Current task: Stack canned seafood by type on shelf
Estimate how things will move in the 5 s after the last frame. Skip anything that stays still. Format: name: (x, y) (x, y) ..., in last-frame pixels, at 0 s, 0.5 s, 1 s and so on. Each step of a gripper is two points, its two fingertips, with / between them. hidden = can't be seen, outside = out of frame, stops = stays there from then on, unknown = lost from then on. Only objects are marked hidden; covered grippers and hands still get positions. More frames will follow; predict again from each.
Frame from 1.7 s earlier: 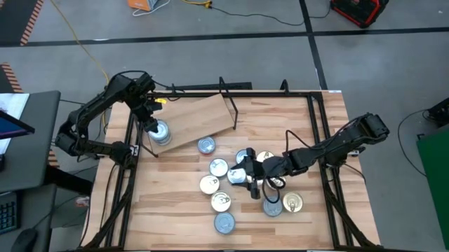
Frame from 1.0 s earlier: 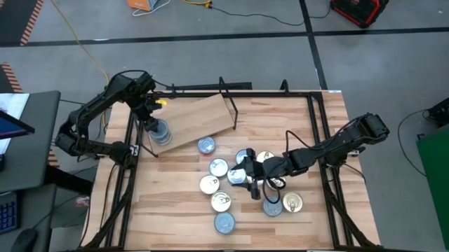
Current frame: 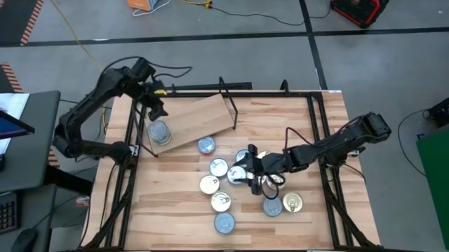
gold-lidded can with red and blue label: (265, 160) (265, 160) (265, 160) (265, 160) (265, 160) (266, 159) (271, 156) (273, 143) stops
robot's left gripper: (164, 107)/(167, 116) (188, 126)/(189, 138) (195, 160)/(195, 173) (203, 169)/(204, 181) (201, 173)/(202, 186) (201, 176)/(202, 188) (201, 179)/(201, 191) (202, 180)/(201, 193) (201, 182)/(200, 195) stops
robot's right gripper: (234, 179)/(233, 165) (242, 179)/(242, 164) (254, 169)/(255, 156) (271, 152)/(277, 143) (273, 156)/(279, 146) (275, 156)/(281, 147) (278, 151)/(284, 141) (274, 136)/(279, 128) (277, 138)/(281, 132) stops

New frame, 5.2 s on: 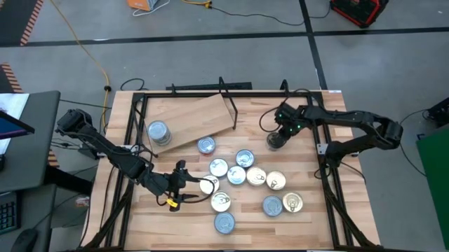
gold-lidded can with red and blue label: (276, 141) (279, 140) (278, 145) (271, 149) stops
robot's left gripper: (200, 183)/(199, 196) (200, 183)/(198, 196) (200, 183)/(198, 196) (200, 183)/(198, 196) (206, 171)/(207, 184) (205, 172)/(205, 185) (204, 173)/(204, 186) (204, 175)/(203, 187) stops
robot's right gripper: (281, 135)/(284, 133) (286, 134)/(286, 134) (281, 140)/(281, 140) (274, 142)/(274, 142) (270, 141)/(271, 139) (270, 157)/(271, 143) (272, 156)/(270, 141) (276, 154)/(272, 142) (276, 155)/(272, 144) (280, 156)/(277, 144) (280, 150)/(285, 139)

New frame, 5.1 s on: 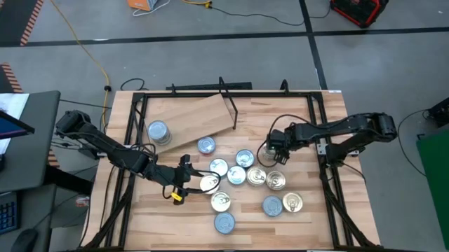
robot's right gripper: (281, 149)/(286, 140) (283, 147)/(284, 144) (284, 147)/(284, 146) (284, 146)/(284, 146) (284, 144)/(284, 144) (284, 145)/(284, 145) (285, 141)/(285, 140) (287, 134)/(287, 133) (277, 148)/(283, 138) (270, 145)/(279, 134) (272, 149)/(280, 139)

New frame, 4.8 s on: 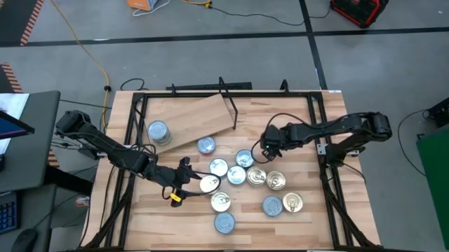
gold-lidded can with red and blue label: hidden hidden (242, 149) (229, 142) (212, 126) (207, 113) stops
robot's left gripper: (202, 180)/(200, 194) (202, 177)/(200, 192) (210, 169)/(208, 184) (206, 170)/(205, 186) (192, 148)/(194, 164) (186, 140)/(189, 156) (187, 141)/(189, 156) (187, 146)/(189, 161) (192, 160)/(192, 174) (199, 155)/(199, 167) (207, 149)/(205, 159)
robot's right gripper: (270, 147)/(279, 137) (272, 151)/(276, 143) (255, 150)/(257, 141) (231, 146)/(232, 136) (214, 126)/(214, 118) (211, 115)/(210, 107) (211, 119)/(210, 109) (216, 126)/(215, 113) (221, 152)/(221, 138) (233, 155)/(235, 142) (238, 157)/(241, 144)

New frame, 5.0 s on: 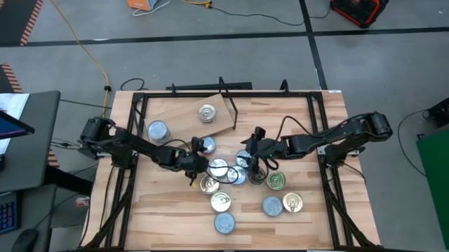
silver-lidded can with pink label: (206, 146) (206, 146) (205, 153) (205, 155) (205, 155) hidden (189, 171) (189, 172) (189, 174) (189, 179) (189, 182)
robot's left gripper: (207, 149)/(205, 159) (203, 155)/(202, 158) (202, 163)/(202, 163) (202, 162)/(202, 162) (197, 167)/(197, 167) (186, 178)/(186, 178) (188, 173)/(186, 181) (188, 177)/(186, 184) (187, 183)/(187, 185) (185, 190)/(185, 190) (182, 195)/(182, 195)
robot's right gripper: (238, 157)/(241, 144) (238, 160)/(240, 146) (237, 160)/(240, 147) (238, 161)/(240, 147) (238, 161)/(240, 147) (238, 161)/(240, 148) (238, 160)/(241, 147) (239, 158)/(243, 144) (240, 162)/(243, 148) (241, 167)/(244, 152) (237, 167)/(240, 154)

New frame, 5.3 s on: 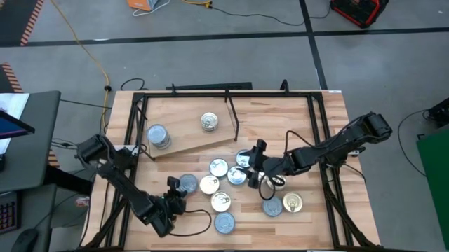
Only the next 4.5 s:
robot's right gripper: (236, 168)/(240, 154) (234, 169)/(237, 155) (230, 171)/(234, 157) (224, 182)/(226, 167) (207, 195)/(206, 180) (201, 200)/(198, 183) (203, 194)/(201, 178) (212, 184)/(213, 168) (226, 171)/(230, 155) (227, 171)/(231, 155)

